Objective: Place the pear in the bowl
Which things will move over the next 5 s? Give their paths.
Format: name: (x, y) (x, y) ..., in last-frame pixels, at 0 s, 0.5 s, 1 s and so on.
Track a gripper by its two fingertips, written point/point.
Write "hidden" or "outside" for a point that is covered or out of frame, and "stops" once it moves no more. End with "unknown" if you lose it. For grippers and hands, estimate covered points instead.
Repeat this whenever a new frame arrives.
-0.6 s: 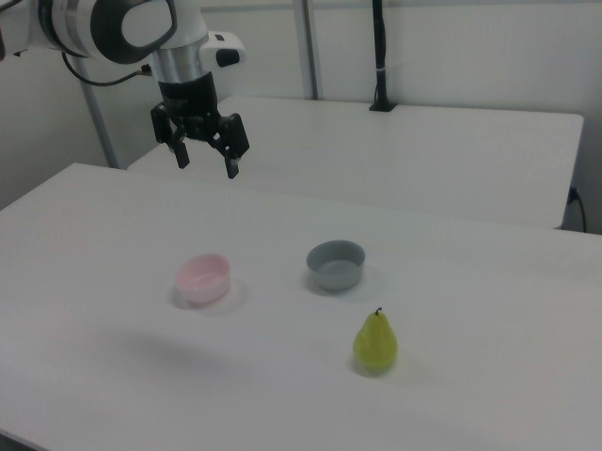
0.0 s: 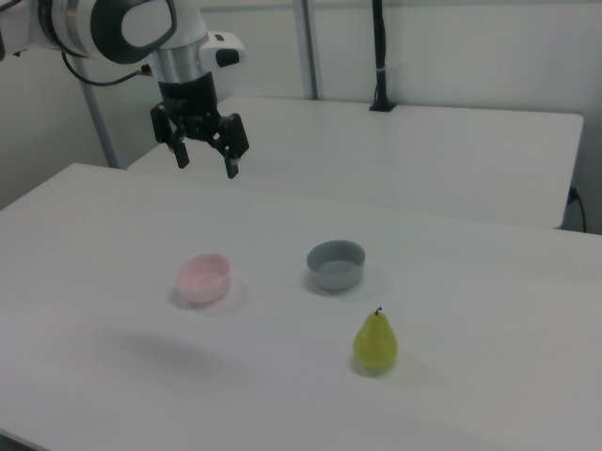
green pear: (375, 343) (375, 343) (375, 343) (375, 343) (375, 343) (375, 343) (375, 342) (371, 335) (363, 318) (336, 283) (269, 215)
gripper: (233, 176)/(188, 167) (233, 176)/(188, 167) (275, 185)/(222, 186) (340, 232)/(285, 231) (385, 290)/(332, 283) (401, 326)/(353, 312) (402, 337)/(356, 323) (395, 346)/(362, 338) (395, 346)/(362, 337) (362, 289)/(327, 283) (287, 220)/(254, 214)

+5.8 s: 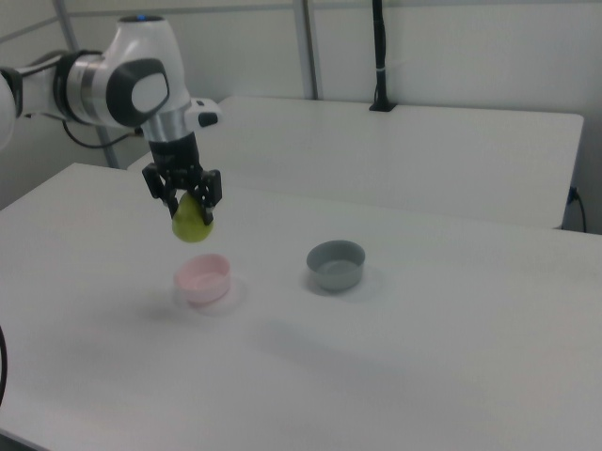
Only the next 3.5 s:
green pear: (192, 217) (195, 246) (197, 257) (198, 264) (200, 271) stops
gripper: (208, 222)/(179, 218) (210, 253)/(183, 249) (213, 266)/(187, 262) (216, 274)/(189, 269) (225, 252)/(189, 245) (232, 217)/(195, 208) (239, 190)/(198, 181) (243, 185)/(198, 179)

